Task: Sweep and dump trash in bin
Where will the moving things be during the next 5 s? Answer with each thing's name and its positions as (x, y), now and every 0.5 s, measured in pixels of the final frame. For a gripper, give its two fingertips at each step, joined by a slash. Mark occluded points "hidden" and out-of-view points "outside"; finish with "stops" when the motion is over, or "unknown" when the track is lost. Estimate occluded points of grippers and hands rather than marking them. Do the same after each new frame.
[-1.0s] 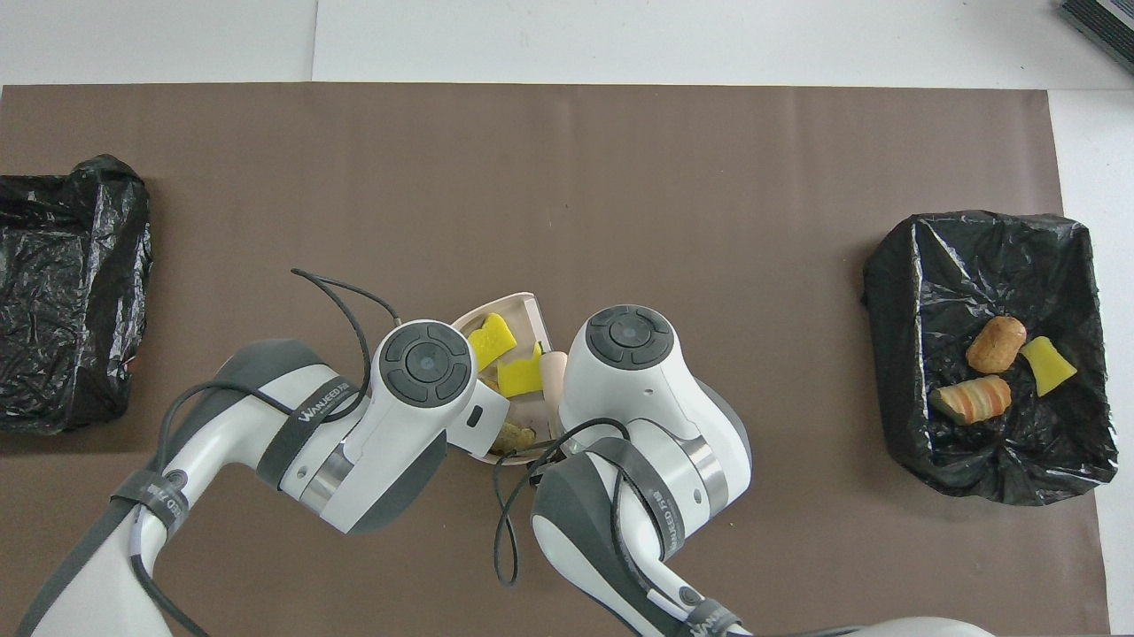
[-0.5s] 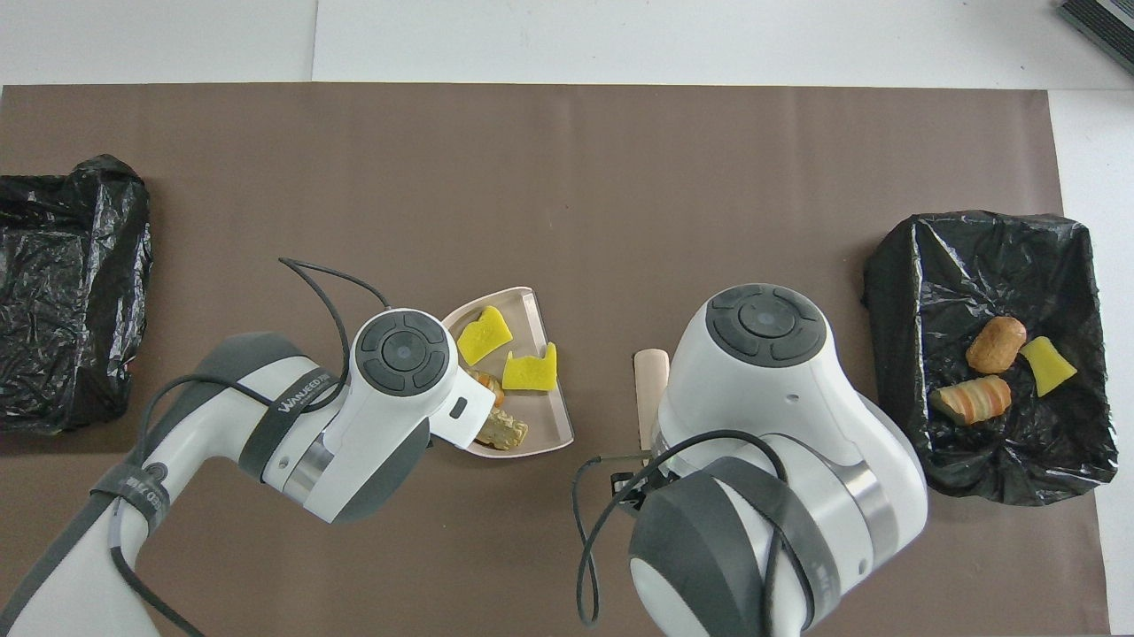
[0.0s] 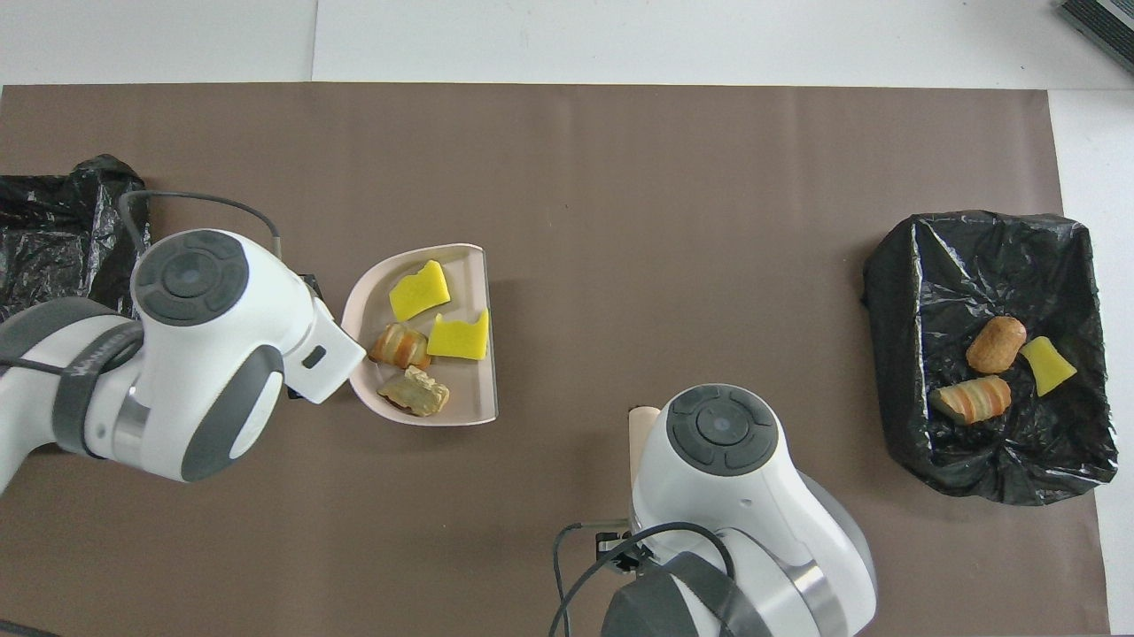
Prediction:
beige dustpan: (411, 336) (183, 298) (43, 300) (4, 308) hidden hidden hidden hidden (188, 184) (335, 196) (496, 233)
beige hand brush: (647, 520) (619, 532) (620, 546) (607, 553) (609, 553) (608, 543) stops
yellow sponge piece: (418, 290) (195, 246) (35, 250) hidden hidden (5, 264) (11, 265) hidden hidden hidden (11, 265)
yellow sponge piece with green edge: (459, 336) (238, 298) (66, 295) (2, 303) hidden (11, 335) (7, 344) (11, 345) (11, 345) hidden (11, 345)
orange striped bread roll: (400, 347) (178, 312) (28, 317) hidden hidden (2, 331) hidden hidden hidden hidden (0, 304)
pale lumpy food piece: (415, 391) (194, 361) (55, 366) hidden hidden hidden hidden hidden hidden hidden hidden
robot's left gripper: (331, 359)/(330, 335) (71, 327)/(69, 299) outside outside outside outside outside outside (27, 211)/(17, 181) (271, 269)/(252, 247) (474, 310)/(451, 301)
robot's right gripper: (670, 570)/(648, 570) (633, 579)/(613, 579) (632, 593)/(613, 593) (625, 600)/(606, 600) (628, 599)/(609, 599) (624, 588)/(603, 589) (644, 571)/(578, 571) (689, 479)/(619, 472) (745, 433)/(669, 423) (806, 380)/(725, 364) (963, 332)/(874, 318)

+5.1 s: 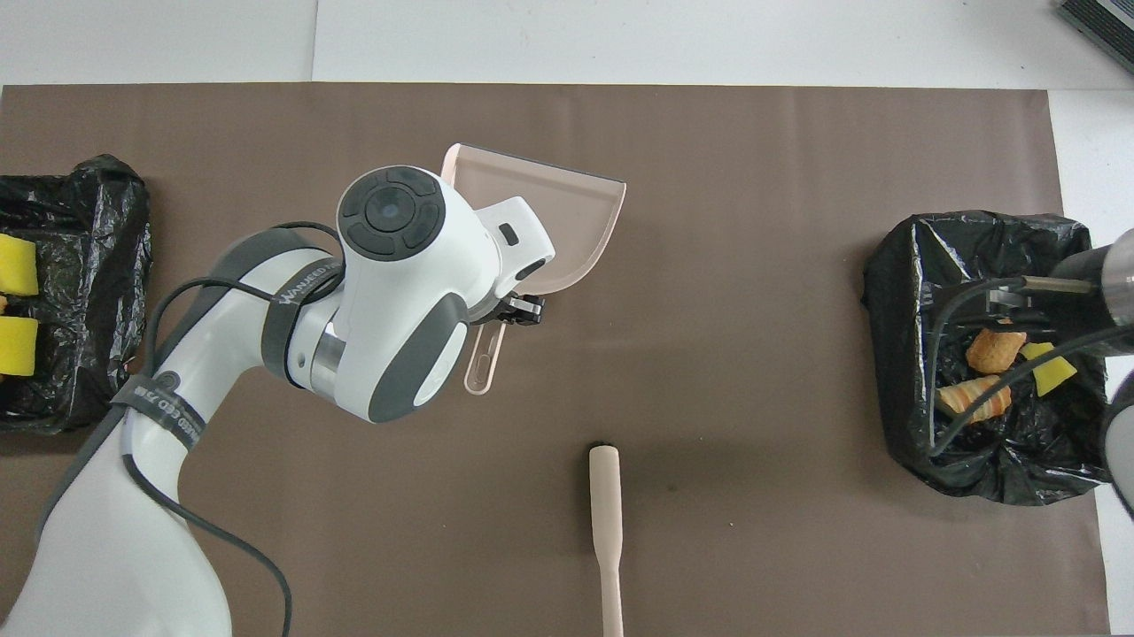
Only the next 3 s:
beige dustpan: (533, 244) (589, 284) (604, 275) stops
robot's left gripper: (509, 312)/(485, 307) (589, 343)/(566, 341) (611, 321)/(589, 320) (603, 322)/(553, 319) (523, 265)/(446, 265) (335, 310)/(239, 296) (190, 340)/(79, 320)
robot's right gripper: (1031, 330)/(935, 318) (1132, 345)/(1028, 336) (1110, 342)/(1005, 337) (1107, 342)/(1004, 336) (1111, 340)/(1008, 333) (1112, 345)/(1008, 338) (1114, 353)/(1011, 346)

